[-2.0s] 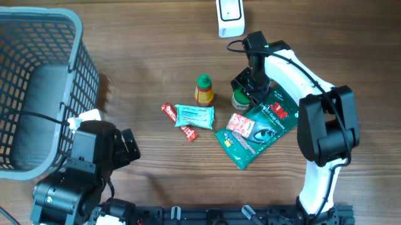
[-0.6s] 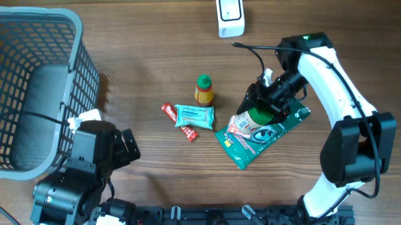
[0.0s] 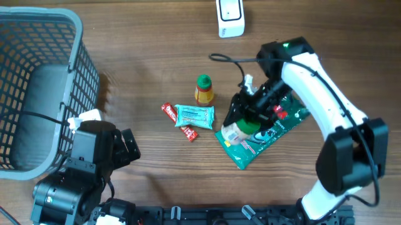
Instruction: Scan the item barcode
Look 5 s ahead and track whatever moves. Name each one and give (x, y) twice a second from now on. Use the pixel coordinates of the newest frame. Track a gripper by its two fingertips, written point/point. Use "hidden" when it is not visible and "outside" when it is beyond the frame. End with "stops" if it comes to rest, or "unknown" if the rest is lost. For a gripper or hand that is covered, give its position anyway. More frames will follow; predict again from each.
small jar with green lid: (240, 130) (242, 149) (239, 133) (252, 83) (243, 31) (237, 21) (230, 10) hidden hidden (400, 99) (400, 99)
robot's right gripper: (226, 125)/(243, 133) (227, 143)/(245, 151) (226, 124)/(244, 130) (240, 71)/(259, 76) (232, 32)/(251, 32) (223, 20)/(241, 17) (220, 3)/outside (266, 2)/(286, 3) (397, 57)/outside outside outside

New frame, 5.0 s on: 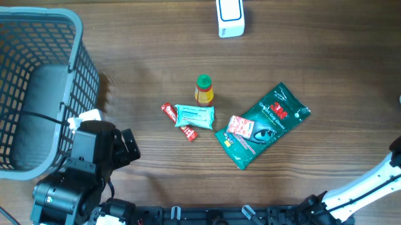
small red and white packet: (241, 126) (241, 126) (241, 126) (241, 126) (241, 126) (240, 126) (238, 128) (238, 142) (239, 153) (245, 140) (280, 81)
robot's right gripper: outside outside (309, 78)/(334, 102) (248, 116)/(268, 125) (248, 117)/(263, 124) (242, 121)/(253, 128) (245, 125)/(246, 126) (240, 137)/(241, 137) (246, 154)/(247, 155) (248, 148)/(249, 149) (295, 82)/(296, 82)

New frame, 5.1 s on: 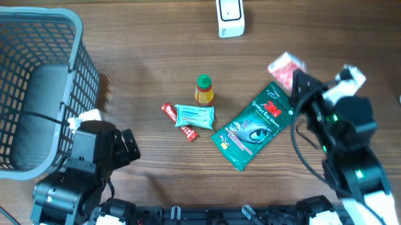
small red and white packet: (287, 69) (258, 27) (251, 14) (249, 7) (257, 7) (307, 33) (356, 60) (396, 81) hidden (397, 79) (397, 79)
robot's right gripper: (296, 68)/(297, 69) (264, 19)/(266, 19) outside outside outside (386, 29)/(387, 30) outside (399, 62)/outside (344, 43)/(374, 60) (269, 65)/(291, 86) (229, 71)/(243, 97)

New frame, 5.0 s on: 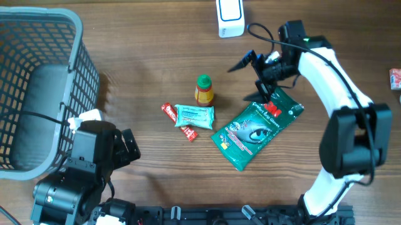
red and yellow sauce bottle with green cap: (204, 91) (204, 91) (204, 91) (203, 91) (204, 94) (205, 96) (210, 104) (215, 117) (214, 122) (219, 128) (226, 145)
robot's right gripper: (229, 71)/(243, 97) (212, 68)/(224, 96) (201, 81)/(213, 108) (193, 83)/(205, 110) (194, 90)/(202, 106) (194, 89)/(201, 103) (198, 98)/(203, 114) (200, 115)/(207, 129) (199, 116)/(206, 130) (203, 121)/(212, 133) (212, 144)/(222, 156)

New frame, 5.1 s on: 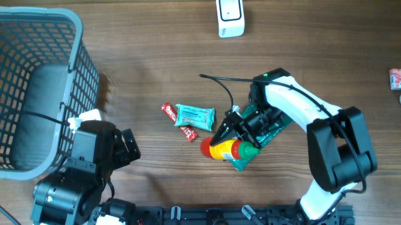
red and yellow sauce bottle with green cap: (228, 149) (253, 148) (286, 122) (277, 85) (257, 47) (238, 15) (231, 11) (245, 15) (358, 38) (378, 66) (375, 68)
robot's right gripper: (212, 146)/(222, 158) (233, 143)/(242, 154) (281, 112)/(292, 125) (290, 71)/(298, 85) (258, 36)/(267, 48) outside/(248, 6) outside/(244, 4) outside/(267, 9) (368, 27)/(378, 39) (382, 57)/(392, 69) (375, 58)/(394, 79)

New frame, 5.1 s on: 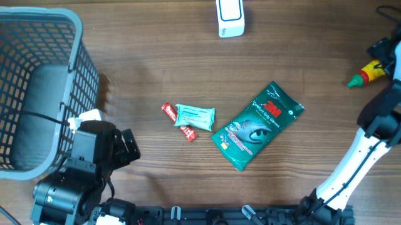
green 3M gloves pack: (258, 126) (258, 126) (258, 126) (258, 126) (257, 126) (256, 126) (243, 117) (223, 120) (214, 127) (214, 125) (210, 125)
robot's right gripper: (379, 57)/(398, 78) outside (283, 50)/(309, 76) (239, 97)/(264, 115) (238, 110)/(257, 120) (249, 117)/(249, 117) (232, 108)/(233, 109) (215, 117)/(216, 117) (207, 125)/(208, 124) (205, 131)/(207, 129) (212, 135)/(215, 128)

